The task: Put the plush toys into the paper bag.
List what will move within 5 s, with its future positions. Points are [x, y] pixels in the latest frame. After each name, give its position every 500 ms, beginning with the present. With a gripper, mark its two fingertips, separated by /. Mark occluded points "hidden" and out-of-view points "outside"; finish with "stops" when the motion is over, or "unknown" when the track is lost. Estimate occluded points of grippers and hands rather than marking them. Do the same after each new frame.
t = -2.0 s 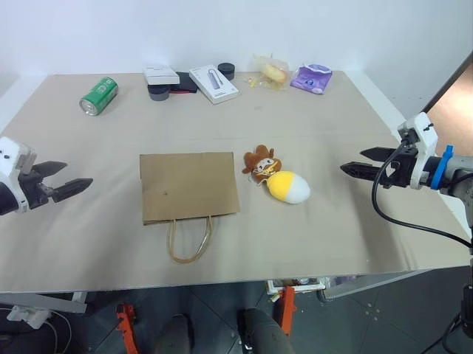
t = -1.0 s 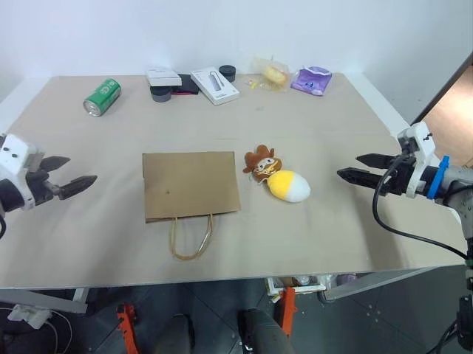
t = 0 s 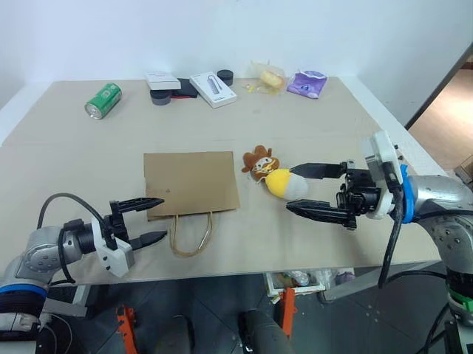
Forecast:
brown paper bag: [191, 185] [191, 185] [191, 185] [191, 185] [191, 184] [195, 179] [197, 176] [197, 173] [196, 172] [195, 168] [195, 167]
yellow and white egg-shaped plush: [287, 185] [287, 185] [287, 185] [287, 185] [287, 185] [287, 185] [287, 185] [287, 185] [286, 186] [285, 188] [251, 180]
left gripper: [165, 201]/[168, 232] [158, 191]/[164, 223] [167, 193]/[172, 226] [185, 204]/[186, 236] [189, 215]/[189, 218] [205, 184]/[206, 187] [196, 151]/[198, 155] [180, 121]/[183, 124] [185, 134]/[188, 137] [187, 135]/[190, 138] [189, 135]/[192, 138]
right gripper: [289, 170]/[286, 205] [292, 171]/[288, 206] [293, 170]/[289, 205] [290, 165]/[286, 201] [288, 164]/[285, 201] [248, 183]/[241, 198] [222, 193]/[216, 198] [219, 197]/[213, 201] [236, 192]/[228, 196] [274, 187]/[267, 190] [254, 175]/[247, 180]

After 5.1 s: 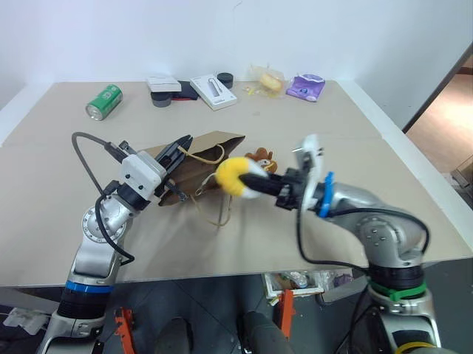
brown paper bag: [195, 167] [196, 167] [196, 164] [196, 164] [196, 161] [195, 158] [193, 160] [187, 160] [186, 155] stops
yellow and white egg-shaped plush: [242, 178] [208, 174] [205, 175] [200, 162] [201, 160] [201, 159] [199, 159] [193, 154] [189, 150] [186, 153] [184, 153]
brown animal plush: [261, 164] [261, 164] [261, 164] [261, 163] [261, 152] [260, 123] [217, 168] [186, 172] [177, 166] [175, 165] [173, 166]
left gripper: [190, 135]/[193, 138] [189, 132]/[192, 135] [181, 129]/[184, 132] [178, 119]/[182, 121] [176, 113]/[179, 116] [173, 110]/[176, 112] [175, 108]/[179, 110] [177, 108]/[181, 110] [173, 105]/[176, 107] [161, 99]/[164, 101] [161, 100]/[165, 102]
right gripper: [246, 172]/[239, 177] [216, 166]/[205, 172] [226, 156]/[204, 167] [266, 147]/[247, 154] [264, 156]/[259, 161] [272, 134]/[267, 137] [230, 174]/[225, 178] [186, 170]/[181, 175] [188, 159]/[179, 176] [229, 163]/[218, 195] [218, 164]/[217, 188]

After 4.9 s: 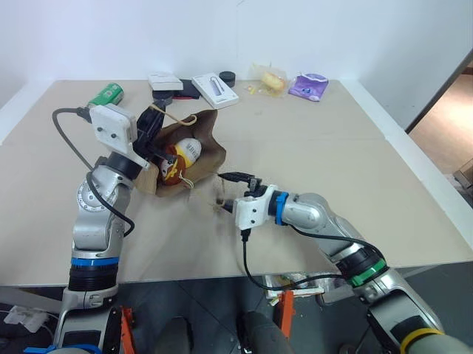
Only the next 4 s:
brown paper bag: [183, 156] [192, 159] [194, 163] [192, 163] [190, 163] [188, 162] [188, 162] [193, 166] [221, 194]
left gripper: [162, 100]/[166, 102] [159, 101]/[163, 103] [166, 119]/[178, 124] [161, 134]/[179, 143] [158, 150]/[178, 163] [154, 165]/[176, 183] [164, 165]/[181, 176] [173, 168]/[179, 172] [195, 191]/[198, 194]
right gripper: [217, 175]/[217, 203] [219, 123]/[217, 131] [226, 117]/[217, 141] [224, 119]/[211, 150] [203, 139]/[194, 158] [181, 160]/[176, 166] [176, 162]/[172, 166] [242, 143]/[237, 155] [292, 131]/[294, 156]

